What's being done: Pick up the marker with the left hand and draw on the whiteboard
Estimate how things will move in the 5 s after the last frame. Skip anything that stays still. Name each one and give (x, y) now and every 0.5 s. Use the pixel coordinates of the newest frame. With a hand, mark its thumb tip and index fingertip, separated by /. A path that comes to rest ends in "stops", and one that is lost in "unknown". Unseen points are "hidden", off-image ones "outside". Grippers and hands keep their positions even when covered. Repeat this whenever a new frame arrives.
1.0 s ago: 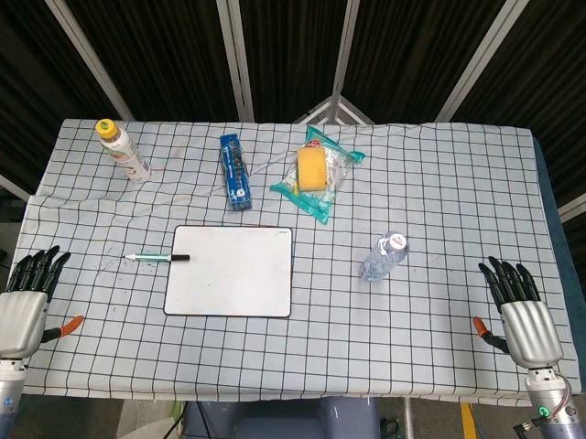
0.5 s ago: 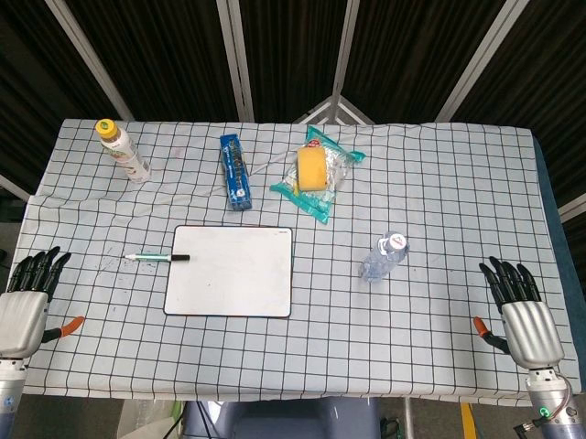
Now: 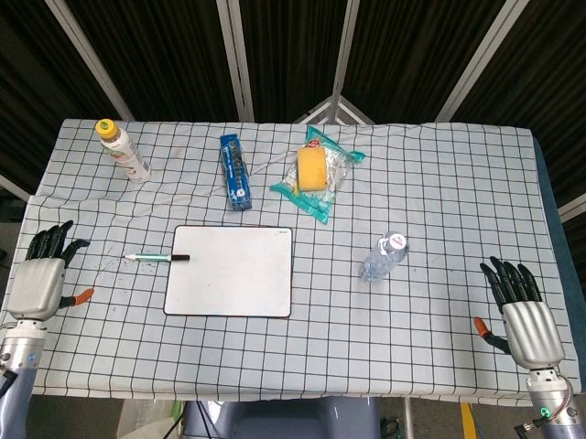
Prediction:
green marker with black cap: (157, 258) (157, 258) (157, 258) (157, 258) (158, 256) (163, 251) (206, 237) (241, 249) (258, 260) (254, 258) (225, 238)
left robot hand: (93, 290)/(90, 243) (122, 269)/(120, 246) (143, 262)/(143, 245) (156, 262)/(154, 251) (157, 260)/(157, 252) (162, 255)/(162, 247) (204, 242)/(204, 233) (240, 255)/(241, 246) (257, 265)/(258, 256) (252, 262)/(253, 254) (224, 242)/(225, 234)

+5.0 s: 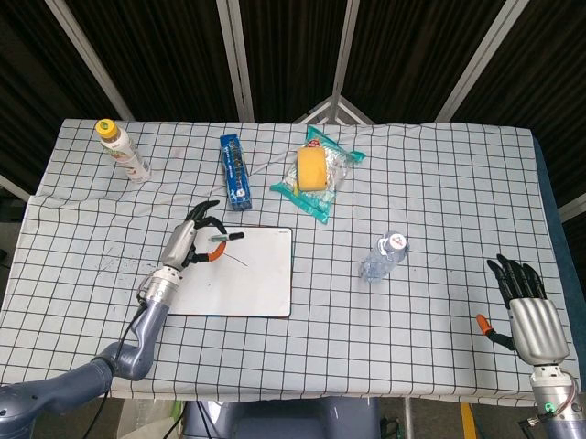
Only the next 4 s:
green marker with black cap: (225, 238) (243, 246) (267, 273) (267, 272) (257, 272) (236, 275) (215, 268) (178, 259) (166, 262)
left robot hand: (224, 242)/(225, 234) (242, 251)/(243, 242) (266, 278)/(266, 270) (265, 276)/(266, 267) (255, 276)/(256, 268) (234, 279)/(235, 271) (214, 273)/(215, 264) (176, 264)/(176, 255) (165, 267)/(162, 258)

